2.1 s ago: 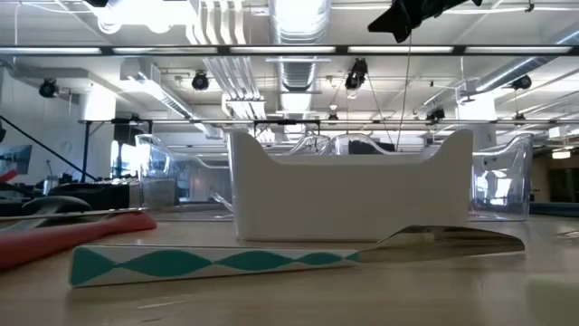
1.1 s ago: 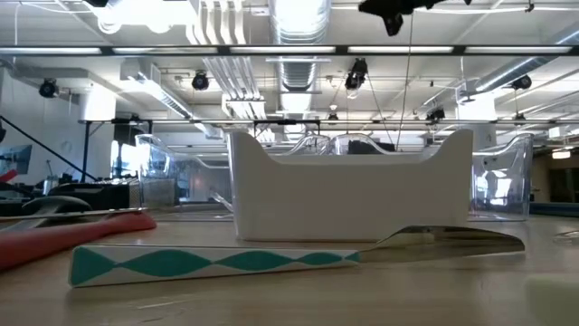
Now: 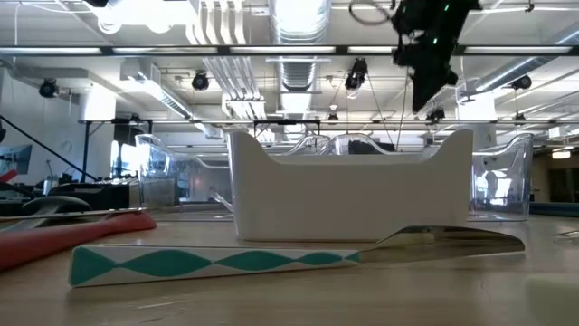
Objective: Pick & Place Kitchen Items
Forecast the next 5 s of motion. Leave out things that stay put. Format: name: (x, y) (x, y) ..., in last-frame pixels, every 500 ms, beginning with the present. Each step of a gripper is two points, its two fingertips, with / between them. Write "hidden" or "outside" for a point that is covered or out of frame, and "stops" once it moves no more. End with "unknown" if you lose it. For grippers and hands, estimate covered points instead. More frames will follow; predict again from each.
orange brush with clear handle: hidden hidden hidden hidden hidden hidden hidden hidden (416, 114) (413, 67) (416, 116)
robot's right gripper: (414, 116)/(414, 116) (405, 161)/(407, 161) (409, 180)/(415, 178) (419, 192)/(425, 191) (420, 200)/(425, 199) (420, 207)/(423, 206) (422, 203)/(422, 203) (416, 173)/(417, 173) (391, 118)/(391, 118) (383, 68)/(383, 69) (393, 118)/(393, 119)

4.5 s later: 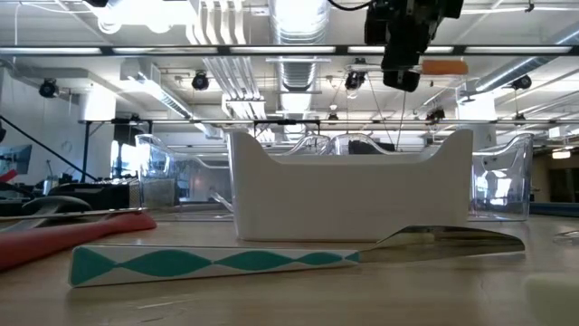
orange brush with clear handle: (413, 67) (416, 116) hidden hidden hidden hidden hidden hidden hidden hidden hidden
robot's right gripper: (383, 68)/(383, 69) (393, 118)/(393, 119) (402, 158)/(401, 158) (398, 182)/(397, 182) (391, 207)/(391, 207) (393, 208)/(393, 208) (405, 208)/(399, 208) (407, 138)/(405, 142) (468, 52)/(467, 59) outside/(574, 26) outside

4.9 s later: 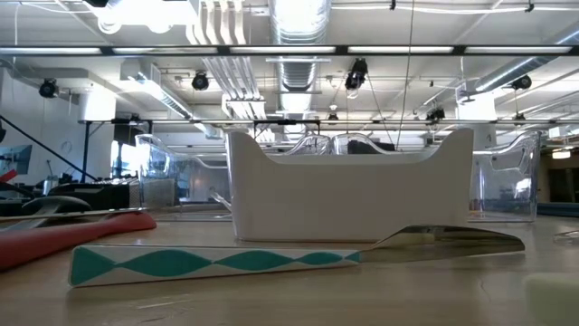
flat wooden spatula: hidden hidden hidden hidden hidden hidden (525, 45) (492, 65) (452, 90) (417, 119) (404, 159)
white plastic bin: (349, 192) (349, 192) (349, 192) (349, 192) (349, 192) (349, 192) (349, 192) (349, 192) (349, 192) (353, 192) (369, 191)
robot's right gripper: outside outside outside outside outside outside outside (476, 50)/(476, 52) (435, 84)/(435, 86) (409, 123)/(410, 125) (413, 164)/(414, 166)

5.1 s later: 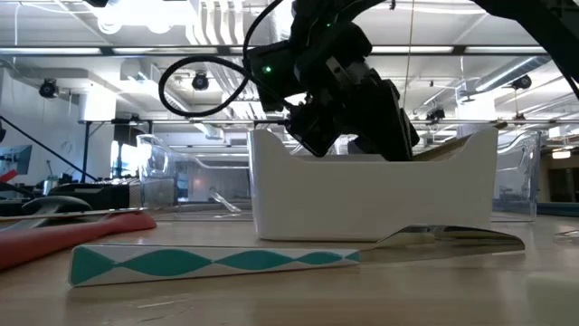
robot's right gripper: (408, 165)/(409, 167) (374, 116)/(382, 130) outside/(414, 0) outside outside outside outside outside outside outside outside

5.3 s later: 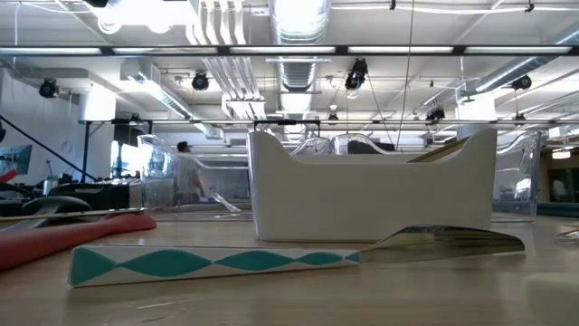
blue-grey spatula with wooden handle: hidden hidden hidden hidden hidden hidden (559, 62) (525, 54) (492, 47) (428, 48) (364, 49)
robot's right gripper: outside outside outside outside outside outside outside (526, 59)/(532, 62) (446, 25)/(449, 27) (406, 3)/(407, 6) (333, 34)/(334, 37)

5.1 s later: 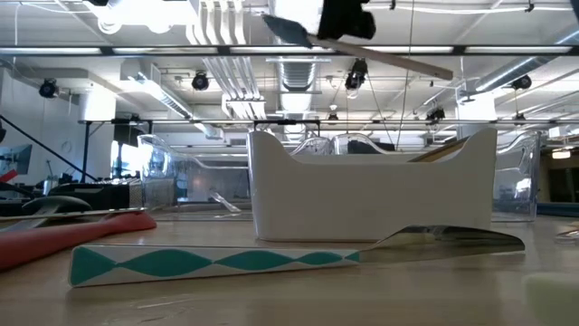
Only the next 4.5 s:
blue-grey spatula with wooden handle: (351, 49) (340, 107) (323, 64) (317, 24) (316, 11) (317, 13) (319, 16) (291, 23) (246, 28) (214, 52)
robot's left gripper: outside outside outside outside outside outside outside outside outside (209, 64)/(207, 65)
robot's right gripper: (322, 42)/(323, 46) (309, 108)/(311, 110) (301, 74)/(302, 76) outside outside outside outside outside outside outside/(378, 7)

